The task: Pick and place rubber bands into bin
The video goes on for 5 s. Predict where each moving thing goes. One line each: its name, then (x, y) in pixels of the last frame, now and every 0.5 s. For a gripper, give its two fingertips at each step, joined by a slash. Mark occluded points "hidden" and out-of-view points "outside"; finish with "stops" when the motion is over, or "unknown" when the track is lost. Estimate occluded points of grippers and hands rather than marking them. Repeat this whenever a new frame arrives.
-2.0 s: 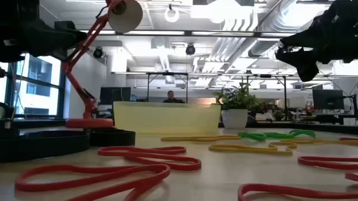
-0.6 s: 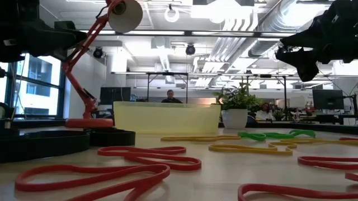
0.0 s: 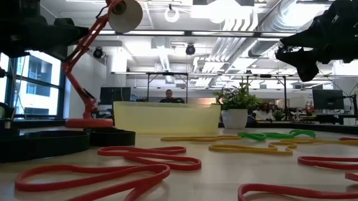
black rubber band: (7, 134) (7, 134) (7, 134) (7, 134) (7, 134) (7, 134) (7, 134) (7, 134) (5, 129) (29, 120) (90, 103)
robot's left gripper: (91, 25)/(83, 26) (97, 26)/(94, 17) (94, 21)/(88, 8) (90, 25)/(81, 10) (49, 40)/(29, 20) (18, 70)/outside (9, 107)/outside outside outside (49, 75)/(49, 75) (123, 26)/(123, 26)
robot's right gripper: (280, 44)/(275, 57) (277, 38)/(273, 53) (276, 28)/(273, 46) outside (231, 33)/(229, 45) (241, 30)/(242, 37) (286, 20)/(286, 28) (283, 23)/(284, 29) (284, 31)/(286, 36) (286, 33)/(288, 37) (283, 33)/(286, 36)

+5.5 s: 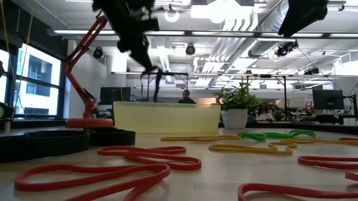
black rubber band: (150, 87) (143, 102) (143, 106) hidden hidden hidden hidden hidden hidden hidden hidden
green rubber band: (302, 134) (302, 134) (302, 134) (302, 134) (302, 134) (302, 134) (302, 134) (302, 134) (302, 134) (293, 129) (279, 121)
robot's left gripper: (153, 70)/(153, 70) (144, 89)/(144, 89) (145, 90)/(145, 90) (146, 90)/(145, 90) (157, 54)/(155, 52) (152, 13)/(149, 9) (146, 7)/(142, 2) stops
robot's right gripper: (279, 35)/(283, 38) (277, 39)/(281, 41) (275, 39)/(280, 42) (275, 39)/(280, 42) (293, 78)/(294, 81) (304, 115)/(301, 115) (293, 116)/(293, 118) (305, 138)/(303, 136) (304, 141)/(304, 140) (304, 141)/(304, 141) (283, 122)/(283, 122)

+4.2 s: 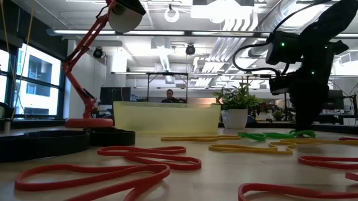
green rubber band: (302, 134) (288, 126) (273, 117) (241, 94) (204, 68) (195, 104) hidden hidden hidden hidden hidden
robot's left gripper: (145, 8)/(141, 3) (145, 9)/(141, 4) (144, 9)/(141, 4) (144, 10)/(141, 5) (144, 11)/(142, 8) (143, 13)/(140, 9) (131, 22)/(125, 18) (100, 81)/(91, 75) (98, 108)/(95, 105) (95, 129)/(92, 129) (97, 129)/(97, 129)
robot's right gripper: (303, 140)/(304, 141) (302, 139)/(302, 139) (273, 111)/(273, 111) (229, 56)/(229, 56) (198, 62)/(198, 62) (192, 98)/(193, 99) (184, 82)/(188, 88) (215, 56)/(215, 62) (261, 30)/(262, 35) (265, 22)/(267, 27) (264, 22)/(267, 27)

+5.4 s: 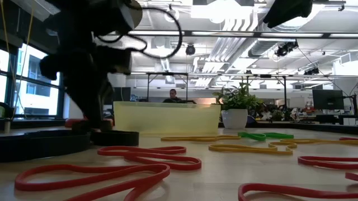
wide black rubber band: (107, 135) (116, 106) (137, 74) (139, 87) (145, 103) (143, 115) (138, 122) stops
robot's left gripper: (103, 118)/(103, 118) (125, 69)/(125, 69) (154, 43)/(154, 43) (151, 62)/(151, 62) (151, 81)/(151, 81) (148, 98)/(148, 99) (151, 93)/(150, 96) (152, 43)/(146, 40) (142, 23)/(134, 20) stops
robot's right gripper: (264, 23)/(267, 28) (265, 23)/(267, 28) (264, 25)/(267, 29) (264, 25)/(267, 29) (264, 25)/(267, 29) (264, 25)/(267, 29) (264, 25)/(267, 29) (265, 25)/(267, 29) (270, 83)/(271, 88) (277, 116)/(277, 118) (274, 135)/(277, 135)

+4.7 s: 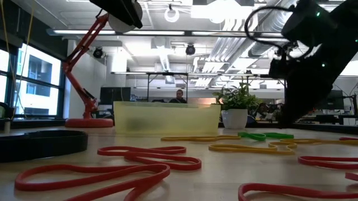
green rubber band: (278, 136) (278, 136) (281, 131) (274, 132) (268, 135) stops
robot's right gripper: (279, 128)/(280, 128) (273, 135)/(277, 136) (280, 138)/(280, 138) (256, 117)/(256, 117) (241, 88)/(241, 88) (259, 114)/(256, 114) (260, 119)/(256, 119) (265, 136)/(261, 137) (263, 137)/(260, 137) (263, 138)/(263, 138) (264, 137)/(264, 137)

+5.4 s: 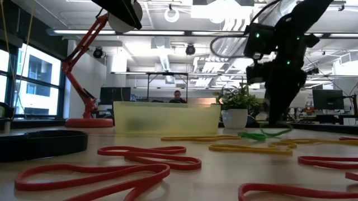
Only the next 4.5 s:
green rubber band: (276, 129) (261, 84) (229, 56) (209, 77) (195, 97) (192, 109) hidden hidden hidden hidden
robot's left gripper: (140, 23)/(134, 19) (140, 23)/(134, 19) (141, 23)/(135, 19) (143, 21)/(138, 17) (144, 21)/(138, 17) (144, 21)/(139, 18) (143, 21)/(139, 19) (136, 23)/(127, 18) (107, 13)/(80, 4) (104, 69)/(69, 67)
robot's right gripper: (271, 122)/(271, 122) (250, 79)/(250, 79) (222, 50)/(222, 50) (201, 74)/(201, 74) (187, 91)/(187, 91) (188, 103)/(188, 103) (187, 103)/(192, 106) (195, 71)/(197, 75) (233, 21)/(232, 29) (256, 28)/(254, 33)

